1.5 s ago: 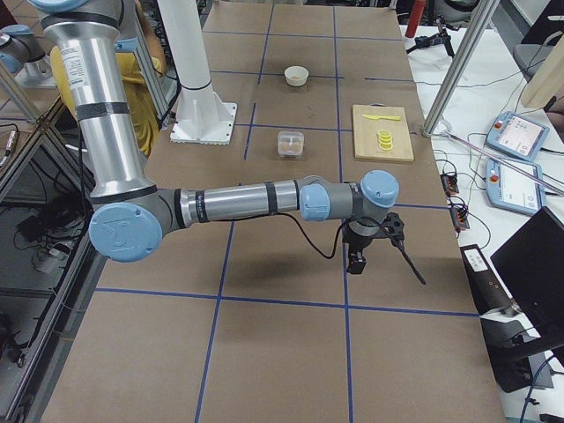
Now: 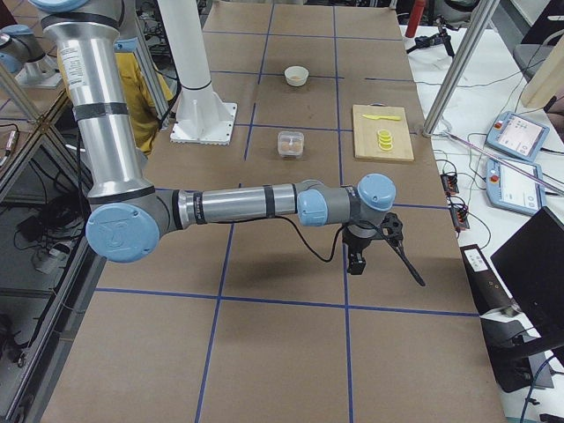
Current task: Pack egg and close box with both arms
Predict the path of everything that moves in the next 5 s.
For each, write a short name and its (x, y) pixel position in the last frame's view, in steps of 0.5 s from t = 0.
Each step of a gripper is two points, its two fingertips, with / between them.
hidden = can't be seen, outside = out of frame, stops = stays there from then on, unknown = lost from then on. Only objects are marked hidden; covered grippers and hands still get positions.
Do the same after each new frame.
brown egg: (297, 78) (297, 78) (297, 78) (297, 78) (297, 78) (297, 78) (297, 78) (297, 78) (297, 78) (300, 75) (306, 70)
robot's left gripper: outside/(333, 1) (326, 26)/(321, 31) (309, 50)/(306, 54) (300, 61)/(298, 65) (298, 67)/(296, 71) (298, 70)/(296, 74) (298, 72)/(296, 77) (297, 73)/(296, 78) (297, 75)/(295, 79) (297, 76)/(295, 79) (301, 71)/(300, 74)

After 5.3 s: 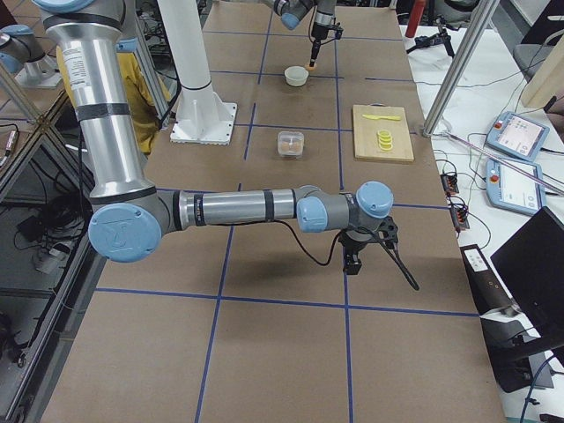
brown egg: (310, 67) (304, 88) (298, 109) (291, 126) (288, 133) (287, 136) (286, 139) stops
robot's left gripper: (311, 63)/(311, 66) (307, 81)/(307, 84) (300, 105)/(299, 107) (293, 124)/(291, 126) (290, 130)/(288, 133) (290, 131)/(288, 134) (292, 128)/(288, 133) (301, 119)/(296, 125) (323, 82)/(318, 87) (343, 54)/(337, 61) (349, 46)/(342, 53)
robot's right gripper: (342, 243)/(346, 271) (342, 238)/(347, 265) (341, 234)/(346, 261) (342, 231)/(346, 258) (341, 231)/(346, 258) (341, 231)/(346, 258) (341, 231)/(346, 257) (343, 223)/(347, 249) (330, 189)/(330, 211) (303, 162)/(302, 175) (296, 157)/(296, 157)

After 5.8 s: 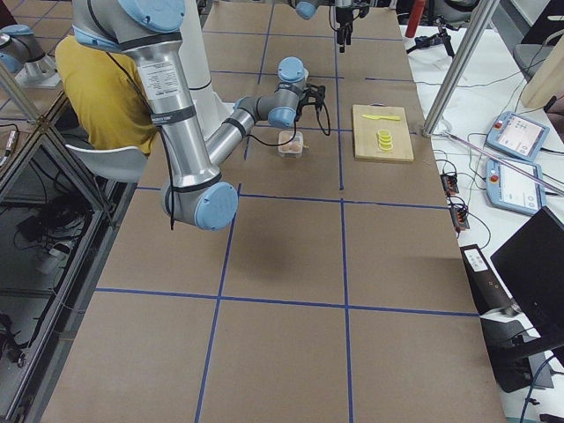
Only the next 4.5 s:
robot's left gripper: (349, 44)/(343, 52) (351, 28)/(344, 37) outside/(346, 5) outside outside outside outside stops
robot's right gripper: (301, 116)/(301, 116) (323, 149)/(321, 157) (339, 200)/(339, 225) (346, 232)/(353, 260) (346, 240)/(353, 268) (345, 238)/(351, 267) (348, 234)/(352, 262) (347, 234)/(352, 262) (347, 235)/(351, 262) (345, 238)/(349, 266)

